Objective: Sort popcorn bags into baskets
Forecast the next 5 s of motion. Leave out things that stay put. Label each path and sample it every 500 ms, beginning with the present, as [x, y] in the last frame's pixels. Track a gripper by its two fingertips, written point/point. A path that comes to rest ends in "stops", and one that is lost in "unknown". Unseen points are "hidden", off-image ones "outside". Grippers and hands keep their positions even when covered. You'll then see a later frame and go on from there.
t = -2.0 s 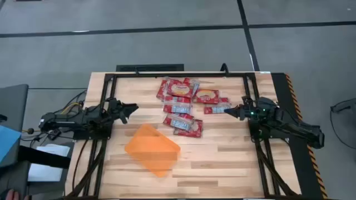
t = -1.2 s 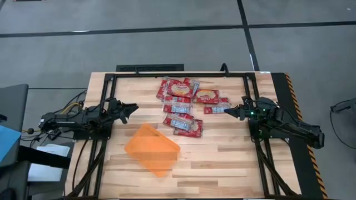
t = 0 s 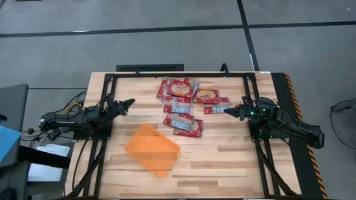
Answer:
robot's left gripper: [133, 98]/[134, 99] [138, 92]/[138, 94] [158, 84]/[163, 88] [158, 85]/[165, 87] [163, 90]/[168, 91] [165, 93]/[165, 93] [164, 84]/[164, 84] [170, 82]/[172, 83] [178, 74]/[182, 81] [181, 79]/[183, 87] [177, 86]/[178, 90]
robot's right gripper: [224, 111]/[224, 110] [224, 109]/[224, 108] [224, 108]/[225, 107] [225, 105]/[225, 104] [225, 104]/[226, 104] [225, 104]/[226, 103] [227, 97]/[227, 96] [218, 103]/[220, 102] [214, 104]/[217, 102] stops

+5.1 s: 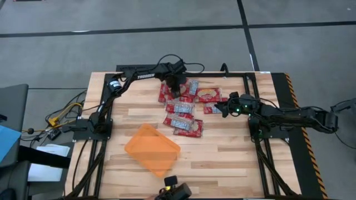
red popcorn bag: [176, 88] [175, 89] [175, 89] [175, 89] [175, 89] [174, 89] [171, 89] [171, 89] [171, 89] [170, 88] [167, 88]
robot's left gripper: [177, 88]/[177, 90] [175, 90]/[175, 90] [179, 83]/[179, 84] [169, 74]/[174, 81] [157, 73]/[164, 76] [158, 85]/[165, 86] [152, 89]/[159, 90] [159, 93]/[165, 92] [161, 93]/[165, 92] [163, 93]/[163, 93] [160, 88]/[161, 88]
robot's right gripper: [214, 105]/[217, 103] [214, 104]/[216, 102] [213, 104]/[215, 102] [202, 93]/[207, 90] [192, 94]/[197, 92] [181, 93]/[186, 92] [177, 94]/[181, 92] [177, 95]/[180, 93] [177, 96]/[180, 95] [177, 96]/[180, 94] [180, 86]/[182, 85]

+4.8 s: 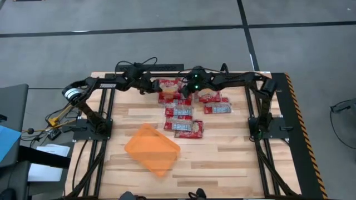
red popcorn bag: [169, 87] [163, 90] [152, 132] [155, 142] [156, 149] [156, 152] [156, 154] [156, 155] [158, 156] stops
robot's left gripper: [163, 90]/[163, 90] [153, 93]/[153, 93] [141, 129]/[141, 129] [144, 142]/[144, 143] [153, 142]/[153, 142] [160, 141]/[156, 145] [154, 132]/[155, 138] [147, 141]/[147, 141] [150, 150]/[150, 150] [160, 152]/[160, 152] [161, 119]/[163, 123]
robot's right gripper: [178, 91]/[180, 90] [189, 81]/[190, 79] [197, 84]/[198, 81] [196, 89]/[197, 87] [197, 91]/[199, 88] [198, 91]/[199, 89] [198, 92]/[199, 90] [197, 96]/[198, 93] [196, 99]/[197, 96] [196, 100]/[197, 97] [204, 110]/[206, 108]

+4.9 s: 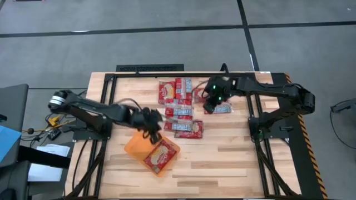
red popcorn bag with blue label: [179, 123] [179, 123] [179, 123] [179, 123] [180, 123] [181, 123] [183, 123] [180, 117] [147, 113] [145, 124] [143, 134]
robot's left gripper: [161, 127]/[162, 128] [161, 111]/[168, 118] [163, 119]/[170, 122] [162, 121]/[169, 123] [168, 124]/[173, 125] [172, 125]/[175, 125] [176, 124]/[176, 124] [171, 118]/[171, 118] [142, 120]/[142, 120] [141, 143]/[141, 143] [136, 144]/[137, 144]
robot's right gripper: [204, 106]/[206, 104] [203, 117]/[206, 115] [203, 117]/[206, 115] [201, 116]/[203, 114] [194, 122]/[197, 120] [193, 124]/[196, 122] [194, 119]/[196, 117] [204, 104]/[206, 102] stops

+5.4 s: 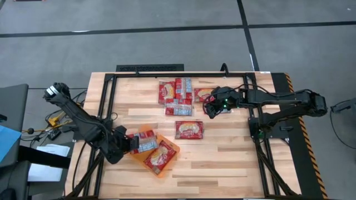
robot's left gripper: [137, 147]/[137, 147] [128, 144]/[128, 144] [136, 139]/[136, 139] [140, 134]/[140, 134] [135, 134]/[135, 134] [136, 135]/[133, 136] [144, 123]/[137, 129] [161, 105]/[164, 112] [160, 98]/[167, 100] [164, 107]/[171, 107] [167, 109]/[173, 109]
robot's right gripper: [204, 106]/[206, 105] [205, 106]/[207, 104] [205, 106]/[207, 104] [205, 106]/[207, 104] [205, 106]/[207, 104] [205, 106]/[207, 104] [206, 107]/[208, 104] [207, 105]/[209, 103] [210, 103]/[213, 102] [210, 102]/[213, 100] [204, 107]/[207, 106]

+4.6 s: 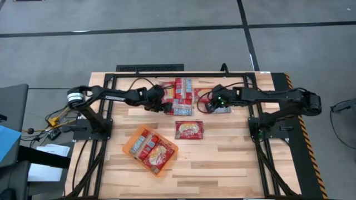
red popcorn bag with blue label: [179, 107] [179, 107] [182, 108] [174, 119] [167, 129] [158, 142] [152, 151] [152, 153] [154, 155] [157, 155] [160, 156]
robot's left gripper: [165, 109]/[172, 110] [167, 108]/[174, 108] [173, 111]/[176, 111] [175, 110]/[175, 110] [163, 116]/[163, 116] [145, 143]/[145, 143] [147, 143]/[147, 143] [150, 148]/[150, 148] [152, 150]/[151, 151] [161, 146]/[157, 150] [163, 134]/[163, 141]
robot's right gripper: [209, 103]/[212, 101] [202, 108]/[205, 106] [194, 114]/[196, 112] [195, 108]/[198, 106] [206, 95]/[208, 93] [205, 100]/[208, 98] [204, 105]/[206, 103] [204, 106]/[206, 104] [204, 106]/[206, 104] [205, 107]/[207, 104] [206, 108]/[209, 106]

